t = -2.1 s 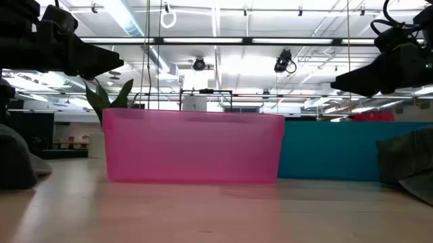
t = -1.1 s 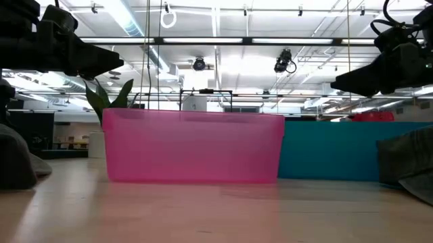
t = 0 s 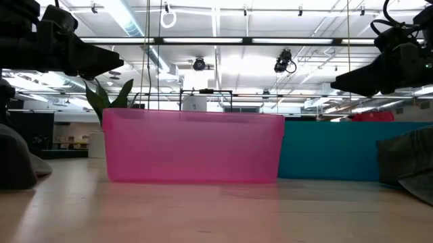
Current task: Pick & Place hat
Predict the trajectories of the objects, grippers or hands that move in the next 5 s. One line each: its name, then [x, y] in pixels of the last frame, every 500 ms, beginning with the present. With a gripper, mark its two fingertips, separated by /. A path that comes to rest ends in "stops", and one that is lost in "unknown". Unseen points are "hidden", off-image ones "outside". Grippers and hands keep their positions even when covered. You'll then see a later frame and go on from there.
robot's right gripper: [336, 81]/[331, 87] [336, 81]/[331, 87] [336, 81]/[331, 87] [336, 81]/[331, 87] [336, 81]/[331, 87] [332, 62]/[329, 68] outside outside outside outside outside

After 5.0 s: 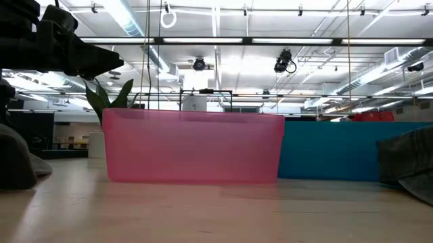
dark plaid cap: [421, 163] [421, 163] [421, 163] [421, 163] [421, 163] [420, 164] [415, 166] [413, 167] stops

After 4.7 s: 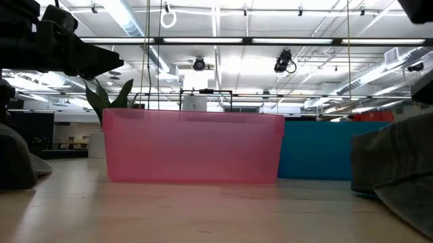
dark plaid cap: [412, 167] [409, 168] [393, 128] [352, 30] [308, 71] [323, 137] [337, 152] [347, 161] [350, 162] stops
pink plastic bin: [194, 146] [194, 146] [194, 146] [194, 146] [194, 146] [183, 146] [180, 146] stops
robot's right gripper: outside outside outside [384, 14]/[383, 14] [324, 59]/[324, 59] [336, 127]/[336, 127] [337, 151]/[334, 150] [338, 140]/[328, 136] [312, 78]/[305, 76] [287, 10]/[289, 12] outside

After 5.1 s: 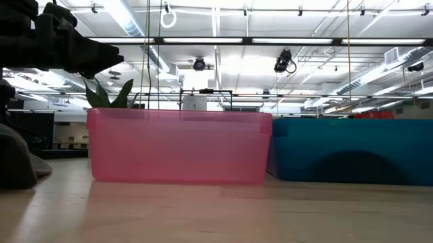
robot's left gripper: [123, 58]/[118, 50] [115, 18]/outside outside outside outside [21, 37]/outside [8, 80]/outside outside outside outside outside

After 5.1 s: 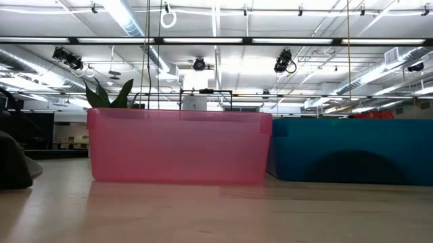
dark grey cap: [5, 160] [11, 115] [17, 70] [91, 7] [106, 7] [123, 7] [126, 7] [135, 7] [149, 12] [167, 11] [186, 10]
robot's left gripper: outside outside [3, 59]/[3, 59] outside [124, 2]/[124, 2] [136, 4]/[136, 4] [137, 4]/[137, 4] outside outside outside [142, 2]/outside
robot's right gripper: outside outside outside outside outside outside outside outside [152, 6]/[160, 7] [156, 3]/[157, 3] [182, 5]/[183, 4]

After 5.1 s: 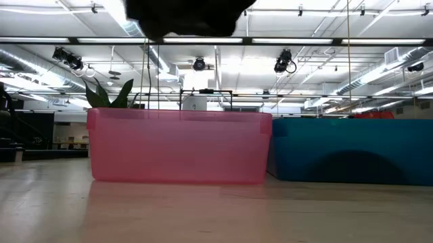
dark grey cap: [189, 9] [257, 41] [304, 65] [312, 89] [316, 114] [319, 123] [317, 128] stops
blue plastic bin: [355, 151] [355, 151] [355, 151] [355, 151] [354, 151] [348, 151] stops
robot's right gripper: [193, 4]/[194, 4] [254, 36]/[254, 36] [293, 65]/[293, 65] [300, 93]/[301, 93] [306, 123]/[306, 123] [309, 139]/[309, 140] [313, 151]/[313, 152] [314, 157]/[314, 158] [311, 146]/[311, 149] [301, 113]/[300, 119] [277, 102]/[274, 108]

